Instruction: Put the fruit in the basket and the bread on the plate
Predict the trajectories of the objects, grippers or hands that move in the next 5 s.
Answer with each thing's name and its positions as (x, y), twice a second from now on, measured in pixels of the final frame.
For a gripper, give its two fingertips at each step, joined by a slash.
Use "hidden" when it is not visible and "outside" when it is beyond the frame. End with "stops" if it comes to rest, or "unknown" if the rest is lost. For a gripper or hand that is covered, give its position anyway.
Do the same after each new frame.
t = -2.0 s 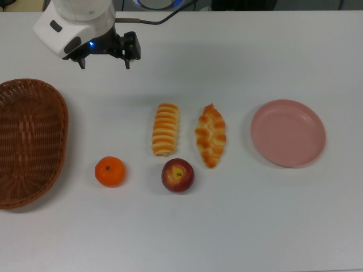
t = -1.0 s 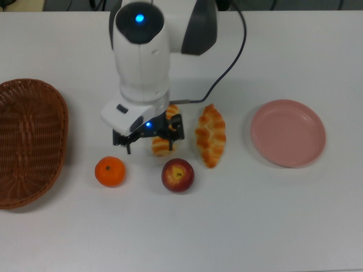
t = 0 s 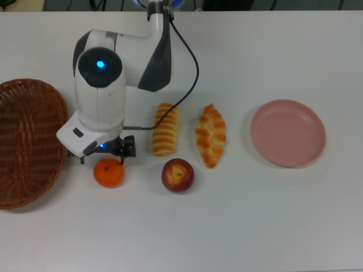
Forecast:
orange mandarin: (109, 173) (104, 174) (83, 172) (14, 148) (18, 152) (23, 155) stops
ridged bread roll: (166, 130) (166, 130) (166, 130) (166, 130) (166, 130) (166, 130) (166, 130) (166, 130) (165, 130) (169, 129) (221, 120)
gripper: (84, 161)/(120, 162) (86, 171)/(120, 171) (74, 169)/(105, 173) (4, 140)/(34, 151) (6, 144)/(36, 154) outside/(32, 155) (58, 155)/(97, 163) (136, 140)/(172, 141) (152, 136)/(183, 134) (157, 138)/(172, 138) (211, 130)/(222, 129)

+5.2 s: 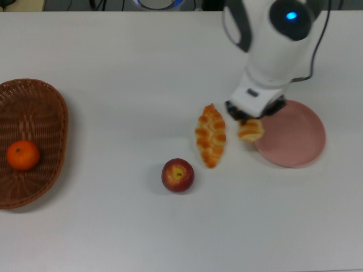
ridged bread roll: (250, 114) (282, 126) (291, 139) (288, 138) stops
red apple: (178, 175) (178, 175) (178, 175) (178, 175) (178, 175) (177, 175) (168, 175) (111, 171) (3, 148) (0, 150) (0, 156)
gripper: (245, 123)/(256, 122) (292, 128)/(305, 126) (270, 134)/(303, 131) (208, 150)/(244, 154) (166, 176)/(202, 181) (162, 177)/(197, 181) (157, 175)/(187, 178) (103, 170)/(137, 181) outside/(14, 154) outside/(8, 152) outside/(11, 153)

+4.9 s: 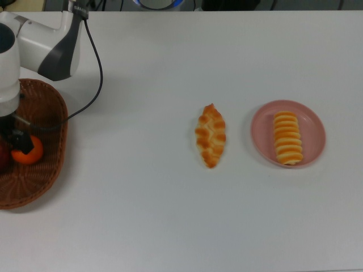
pointed braided bread: (210, 136) (210, 136) (210, 136) (210, 136) (210, 136) (211, 136) (211, 136) (212, 137) (229, 134) (266, 122) (275, 120)
gripper: outside/(13, 153) outside/(29, 158) (101, 142)/(136, 152) (179, 124)/(211, 125) (198, 116)/(228, 114) (201, 117)/(225, 116) (209, 118)/(216, 117) (213, 118)/(214, 118) (227, 111)/(228, 111) (269, 96)/(271, 96) (274, 93)/(287, 90)

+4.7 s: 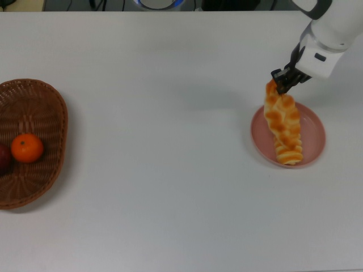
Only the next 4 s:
pointed braided bread: (282, 115) (270, 123) stops
gripper: (280, 91)/(283, 91) (267, 95)/(289, 90) (218, 75)/(256, 75) (121, 55)/(162, 62) (86, 55)/(126, 61) (86, 55)/(126, 61) (88, 56)/(129, 61) (91, 59)/(131, 63) (92, 61)/(132, 64)

